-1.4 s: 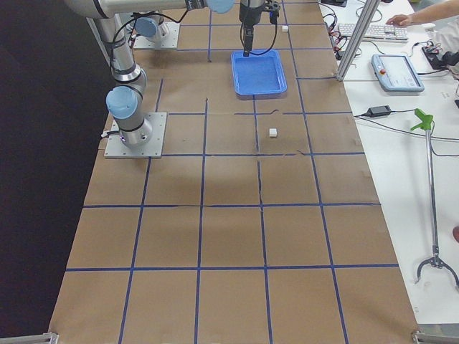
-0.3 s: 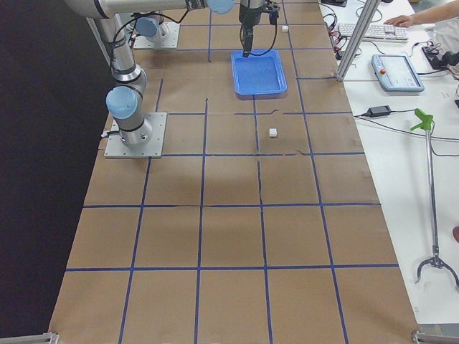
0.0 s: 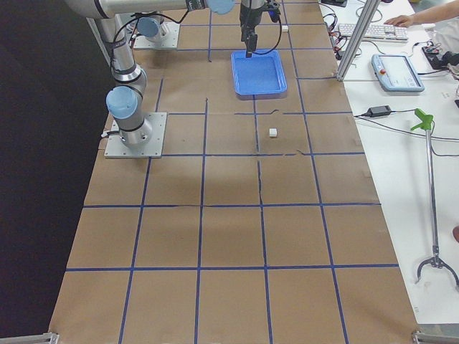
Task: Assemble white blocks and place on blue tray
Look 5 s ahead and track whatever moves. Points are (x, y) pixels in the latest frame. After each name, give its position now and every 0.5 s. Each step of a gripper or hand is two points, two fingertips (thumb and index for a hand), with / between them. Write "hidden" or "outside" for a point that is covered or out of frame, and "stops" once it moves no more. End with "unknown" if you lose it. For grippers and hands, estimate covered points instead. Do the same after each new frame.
white block: (285, 29) hidden hidden hidden (285, 29) (285, 28) (285, 27) (279, 39) (272, 53) (266, 60) (260, 65)
robot's left gripper: outside outside/(266, 1) (278, 7)/(278, 16) (284, 15)/(284, 24) (285, 22)/(285, 30) (285, 27)/(285, 33) (285, 28)/(285, 31) (288, 32)/(286, 35) (278, 51)/(274, 54) (265, 67)/(259, 68) (258, 73)/(252, 74)
robot's right gripper: (244, 43)/(248, 58) (243, 51)/(257, 65) (249, 72)/(271, 78) (258, 90)/(280, 89) (261, 103)/(282, 102) (264, 119)/(284, 119) (260, 130)/(279, 129) (259, 133)/(277, 132) (260, 133)/(278, 133) (264, 133)/(278, 132) (268, 132)/(278, 131)

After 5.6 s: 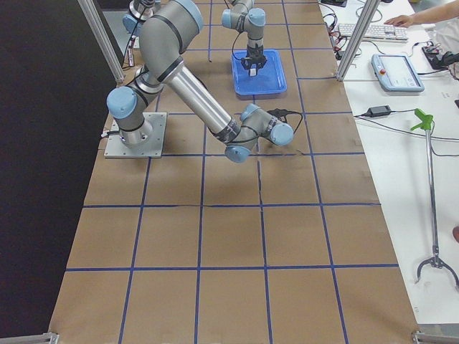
human hand: (392, 24)/(384, 23) (392, 24)/(384, 23) (394, 24)/(386, 22) (399, 24)/(392, 22) (406, 24)/(398, 21) (414, 24)/(407, 20) (422, 21)/(418, 16) outside outside outside outside
robot's left gripper: (256, 74)/(250, 74) (256, 73)/(249, 74) (262, 63)/(249, 65) (258, 29)/(245, 32) (249, 3)/(239, 9) outside outside stops
robot's right gripper: (271, 132)/(278, 131) (277, 125)/(284, 125) (270, 107)/(278, 107) (261, 95)/(268, 94) (259, 78)/(266, 77) (255, 68)/(261, 68) (254, 73)/(260, 73) (252, 75)/(258, 75) stops

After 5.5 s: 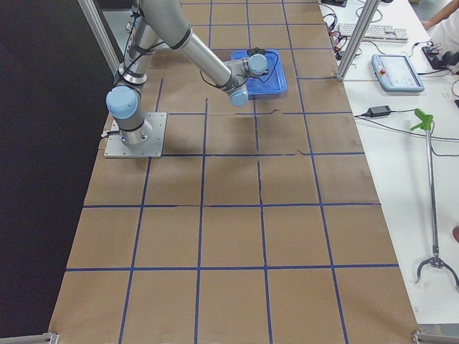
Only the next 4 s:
robot's right gripper: (250, 74)/(256, 74) (250, 74)/(257, 74) (251, 71)/(262, 72) (256, 65)/(272, 70) (256, 65)/(271, 74) (254, 64)/(264, 77) (251, 50)/(253, 65) (249, 45)/(250, 59) (248, 44)/(249, 59)

